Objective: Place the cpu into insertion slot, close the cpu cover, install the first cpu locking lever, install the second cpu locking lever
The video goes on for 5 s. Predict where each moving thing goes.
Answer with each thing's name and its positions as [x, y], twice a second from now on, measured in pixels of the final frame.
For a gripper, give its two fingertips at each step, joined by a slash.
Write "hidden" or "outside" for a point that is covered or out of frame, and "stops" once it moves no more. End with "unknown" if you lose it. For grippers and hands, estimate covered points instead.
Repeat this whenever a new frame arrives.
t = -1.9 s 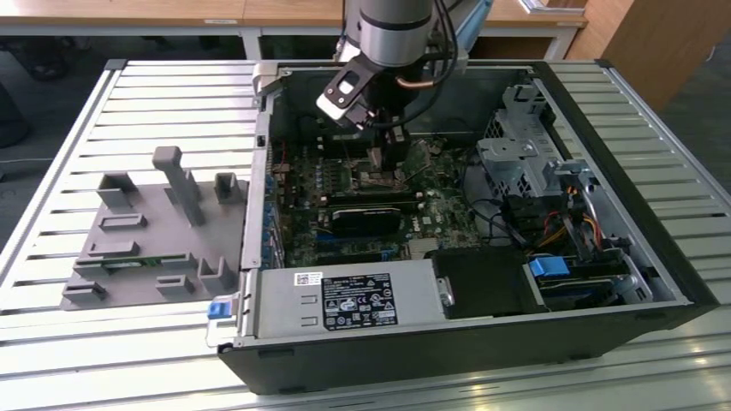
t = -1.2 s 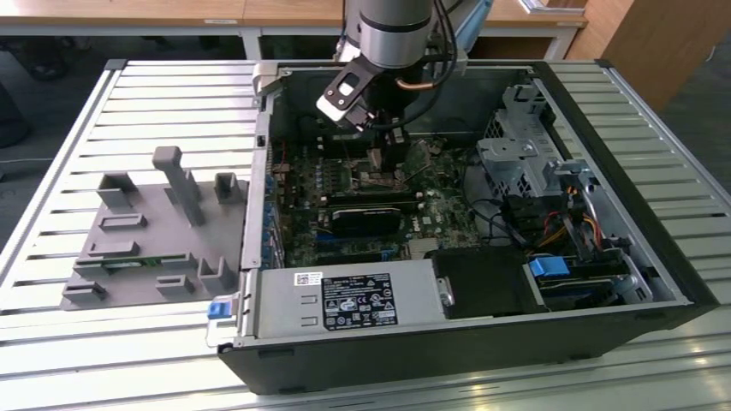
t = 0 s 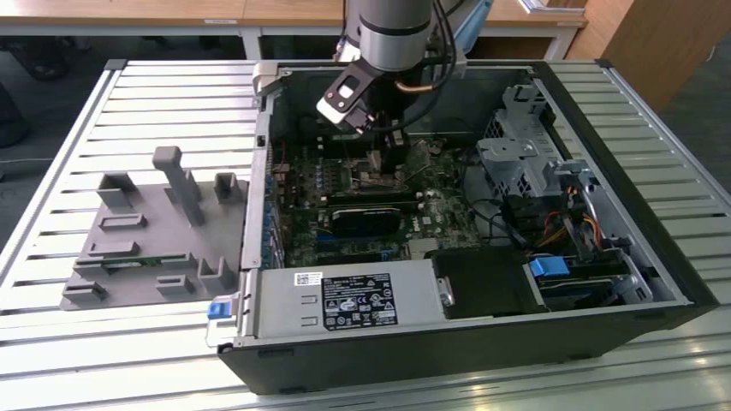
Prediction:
gripper: [387, 175]/[382, 154] [387, 175]/[382, 154] [387, 176]/[381, 155] [387, 177]/[381, 156] [386, 179]/[381, 158] [382, 181]/[378, 160] [380, 181]/[376, 160] [378, 182]/[375, 162] stops

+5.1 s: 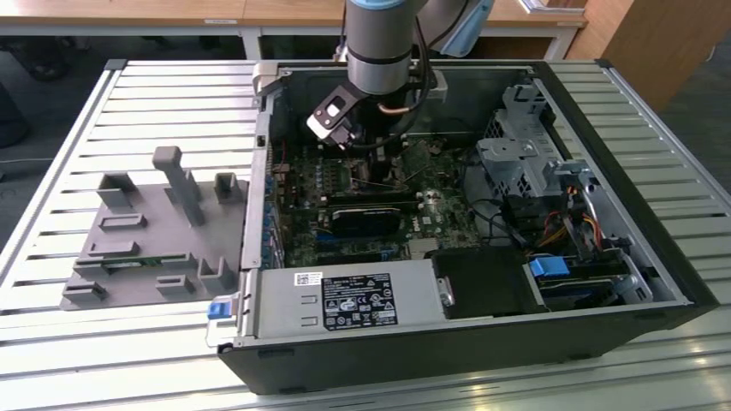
gripper: [375, 186]/[373, 166] [375, 187]/[372, 167] [375, 187]/[372, 167] [375, 188]/[372, 167] [375, 188]/[372, 166] [375, 190]/[372, 164] [376, 187]/[372, 161] [375, 181]/[373, 163] [375, 175]/[374, 166] [375, 171]/[374, 169] [374, 169]/[374, 169]

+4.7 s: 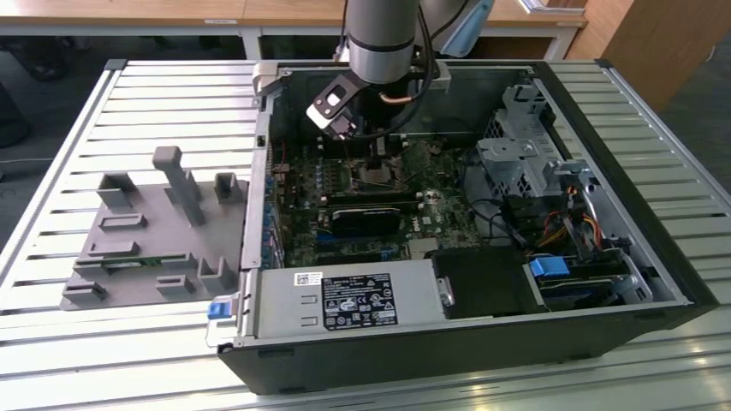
gripper: [374, 170]/[374, 170] [375, 169]/[374, 168] [375, 167]/[375, 166] [375, 165]/[375, 165] [375, 163]/[375, 162] [376, 158]/[376, 158] [377, 149]/[377, 149] [377, 144]/[377, 143] [378, 148]/[378, 148] [382, 151]/[382, 151] [395, 151]/[395, 151]

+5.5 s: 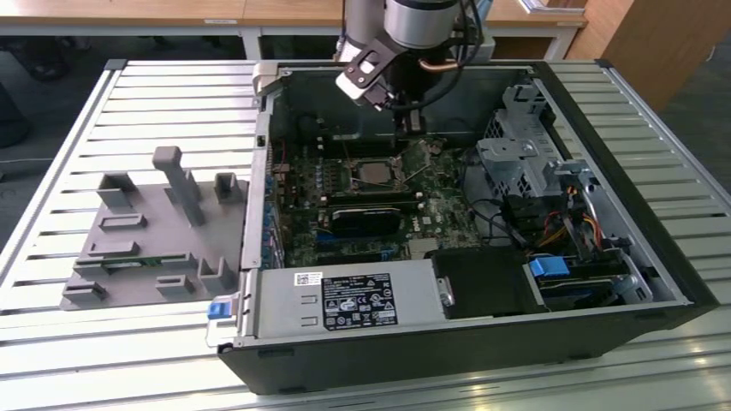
gripper: [401, 150]/[401, 149] [404, 151]/[404, 150] [407, 151]/[407, 151] [411, 149]/[411, 149] [414, 148]/[413, 148] [420, 148]/[420, 148] [423, 148]/[423, 148] [425, 148]/[425, 148] [427, 148]/[427, 147] [430, 148]/[430, 147] [433, 148]/[433, 147]

